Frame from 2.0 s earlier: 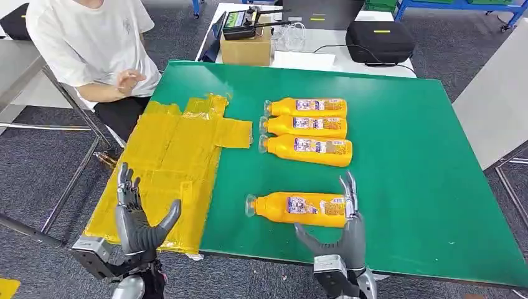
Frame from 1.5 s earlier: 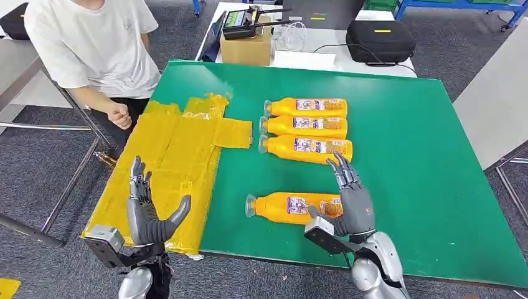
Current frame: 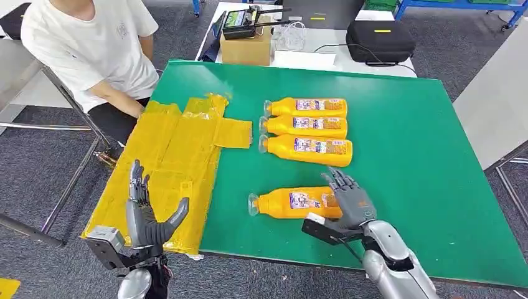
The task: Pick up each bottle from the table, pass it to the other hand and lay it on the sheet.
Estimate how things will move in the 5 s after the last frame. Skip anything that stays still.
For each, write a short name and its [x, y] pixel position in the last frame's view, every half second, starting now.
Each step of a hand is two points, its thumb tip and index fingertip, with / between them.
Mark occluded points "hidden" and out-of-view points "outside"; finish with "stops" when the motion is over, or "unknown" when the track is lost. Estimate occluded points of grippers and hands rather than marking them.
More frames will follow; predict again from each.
orange detergent bottle: [301, 203] [299, 197] [298, 191] [285, 191] [280, 161] [223, 171] [202, 179] [181, 187] [173, 191] [148, 182] [165, 179]
left robot hand: [186, 199]/[136, 161] [186, 199]/[137, 161] [186, 199]/[138, 161] [187, 203]/[144, 168] [196, 220]/[177, 171] [213, 205]/[172, 159] [217, 208]/[182, 157] [222, 212]/[193, 156] [222, 212]/[195, 152] [185, 210]/[176, 160] [210, 209]/[189, 162]
right robot hand: [317, 215]/[323, 174] [317, 210]/[321, 176] [317, 205]/[319, 178] [310, 218]/[309, 184] [285, 199]/[302, 163] [240, 206]/[250, 164] [229, 214]/[232, 168] [218, 222]/[215, 172] [211, 225]/[204, 173] [200, 239]/[213, 168] [224, 234]/[228, 167]

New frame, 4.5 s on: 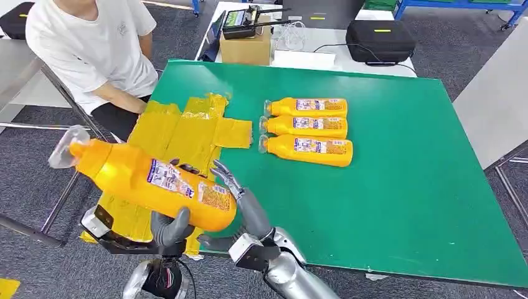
orange detergent bottle: [148, 182] [165, 179] [182, 176] [165, 181] [167, 186] [175, 191] [173, 195] [159, 145] [173, 123] [175, 118] [175, 117]
orange detergent bottle: [307, 149] [307, 149] [307, 149] [307, 149] [310, 172] [314, 199] [315, 213] stops
left robot hand: [185, 210]/[176, 160] [210, 209]/[189, 162] [195, 201]/[171, 165] [176, 199]/[156, 168] [173, 208]/[160, 169] [176, 220]/[167, 169] [179, 221]/[158, 171] [172, 206]/[139, 156] [152, 211]/[100, 153] [160, 218]/[114, 150] [169, 220]/[124, 149]
right robot hand: [200, 239]/[213, 168] [224, 234]/[228, 167] [257, 228]/[252, 165] [285, 232]/[290, 164] [290, 234]/[295, 164] [289, 235]/[292, 165] [279, 224]/[287, 167] [247, 234]/[278, 173] [303, 248]/[311, 197] [330, 254]/[329, 205] [326, 241]/[334, 194]
human hand on the left: [153, 110]/[155, 117] [153, 110]/[155, 117] [153, 110]/[155, 117] [159, 64]/[164, 71] [211, 108]/[220, 117] [275, 177]/[286, 190] [257, 173]/[264, 191] [177, 132]/[182, 149] [190, 110]/[194, 126] [131, 102]/[134, 111] [117, 112]/[118, 122]
human hand on the right: outside outside outside outside outside [132, 111]/[134, 118] outside [130, 110]/[132, 121] [121, 111]/[124, 120] stops

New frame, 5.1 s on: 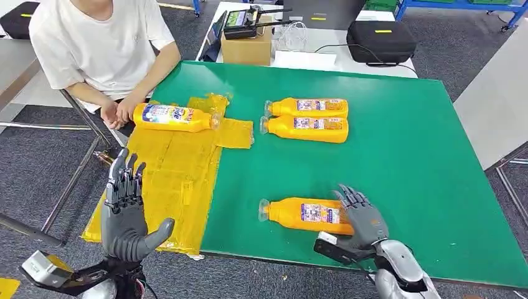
orange detergent bottle: [314, 216] [306, 197] [312, 189] [305, 188] [298, 173] [245, 171] [197, 181] [177, 179] [179, 177] [185, 174] [180, 174]
left robot hand: [171, 221]/[125, 149] [171, 219]/[125, 146] [172, 215]/[127, 146] [182, 215]/[142, 149] [210, 228]/[182, 158] [215, 218]/[180, 156] [218, 219]/[191, 143] [207, 207]/[189, 150] [208, 203]/[191, 156] [205, 196]/[182, 155] [192, 191]/[176, 156]
right robot hand: [324, 237]/[334, 192] [318, 214]/[320, 176] [325, 204]/[328, 176] [321, 212]/[324, 179] [303, 206]/[315, 167] [252, 207]/[266, 162] [218, 221]/[221, 167] [201, 226]/[205, 164] [197, 228]/[203, 162] [206, 232]/[207, 167] [216, 239]/[215, 171]
human hand on the left: [118, 114]/[118, 125] [114, 121]/[114, 131] [118, 121]/[119, 130] [117, 120]/[118, 129] [116, 118]/[117, 128] [116, 118]/[117, 127] [116, 118]/[117, 127] [116, 118]/[117, 127] [116, 118]/[117, 127] [116, 118]/[117, 127] [116, 92]/[120, 100]

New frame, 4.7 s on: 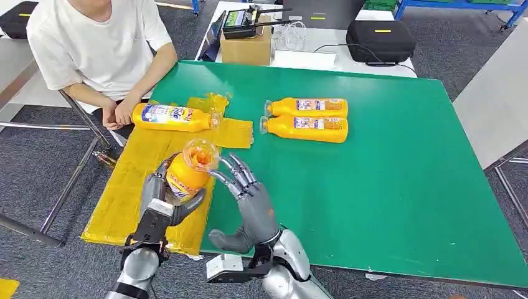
orange detergent bottle: [188, 173] [175, 175] [175, 176] [178, 177] [177, 177] [172, 167] [167, 140] stops
orange detergent bottle: [305, 128] [305, 128] [305, 129] [303, 172] [301, 206] [302, 210] [299, 209] [300, 205] [298, 201] [296, 197] [294, 193]
left robot hand: [203, 191]/[177, 154] [185, 192]/[176, 157] [187, 194]/[182, 150] [197, 200]/[193, 151] [190, 186]/[162, 139] [160, 178]/[107, 133] [144, 186]/[80, 145] [152, 183]/[91, 141] [156, 184]/[97, 140] [160, 184]/[103, 140] [163, 185]/[110, 139]
right robot hand: [211, 235]/[210, 171] [219, 241]/[219, 171] [220, 239]/[219, 168] [220, 238]/[218, 168] [230, 231]/[231, 165] [243, 235]/[253, 176] [314, 230]/[327, 183] [318, 225]/[332, 183] [320, 220]/[329, 182] [323, 215]/[326, 181] [325, 210]/[323, 180]
human hand on the left: [116, 118]/[117, 127] [116, 74]/[121, 82] [233, 101]/[243, 109] [275, 152]/[285, 165] [250, 173]/[259, 187] [162, 154]/[164, 170] [155, 127]/[161, 140] [111, 93]/[120, 102] [115, 100]/[120, 110] [119, 107]/[121, 117] [122, 113]/[121, 124]
human hand on the right: [117, 112]/[120, 123] [124, 114]/[126, 126] [131, 109]/[134, 120] [134, 107]/[137, 118] [132, 105]/[135, 116] [130, 106]/[133, 116] [130, 107]/[133, 117] [126, 110]/[128, 121] stops

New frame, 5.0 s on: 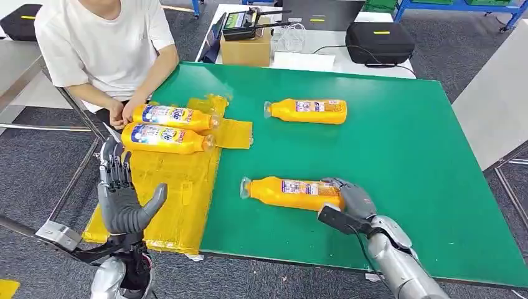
orange detergent bottle: [294, 193] [261, 186] [229, 178] [200, 184] [199, 194] [203, 197] [205, 191] [201, 191] [192, 191] [190, 186] [190, 184]
orange detergent bottle: [307, 110] [307, 110] [307, 110] [307, 110] [307, 110] [307, 110] [307, 110] [307, 110] [305, 124] [298, 175] [294, 204]
left robot hand: [163, 185]/[110, 139] [188, 198]/[138, 148] [213, 212]/[166, 157] [231, 220]/[196, 150] [232, 219]/[208, 152] [231, 220]/[210, 163] [229, 210]/[196, 171] [217, 208]/[199, 173] [208, 207]/[205, 170] [209, 198]/[206, 162] [213, 190]/[194, 151]
right robot hand: [325, 210]/[323, 180] [296, 209]/[299, 172] [266, 208]/[275, 164] [240, 217]/[250, 166] [227, 233]/[239, 172] [227, 236]/[245, 170] [248, 220]/[269, 162] [272, 211]/[288, 160] [280, 211]/[292, 162] [282, 211]/[292, 163] [272, 215]/[293, 168]
human hand on the left: [122, 113]/[121, 124] [122, 113]/[122, 124] [123, 113]/[123, 124] [123, 112]/[123, 124] [123, 112]/[123, 124] [122, 107]/[124, 118] [162, 72]/[166, 82] [249, 72]/[257, 74] [287, 105]/[296, 109] [279, 152]/[288, 164] [249, 128]/[258, 134]

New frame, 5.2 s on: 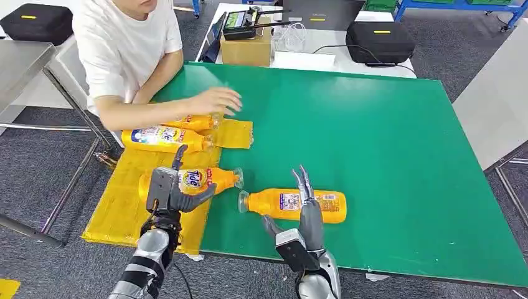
orange detergent bottle: [190, 183] [173, 180] [155, 160] stops
orange detergent bottle: [294, 205] [294, 205] [296, 205] [299, 203] [299, 199] [305, 194] [319, 192] [333, 196] [322, 174] [304, 161] [250, 172]
left robot hand: [214, 187]/[185, 146] [177, 161]/[128, 125] [177, 166]/[123, 124] [178, 169]/[127, 126] [179, 171]/[133, 129] [178, 173]/[134, 130] [176, 174]/[132, 131] [173, 174]/[126, 132] [208, 185]/[171, 137] [239, 215]/[217, 151] [244, 215]/[219, 152]
right robot hand: [265, 217]/[293, 170] [256, 235]/[272, 184] [292, 235]/[293, 190] [303, 224]/[304, 180] [302, 217]/[305, 174] [307, 213]/[315, 172] [328, 212]/[336, 177] [347, 217]/[353, 184] [325, 201]/[342, 169] [296, 191]/[325, 165] [256, 206]/[272, 166]
human hand on the left: [232, 96]/[241, 98] [126, 172]/[125, 193] [114, 133]/[111, 150] [119, 108]/[116, 121] [128, 105]/[132, 116] stops

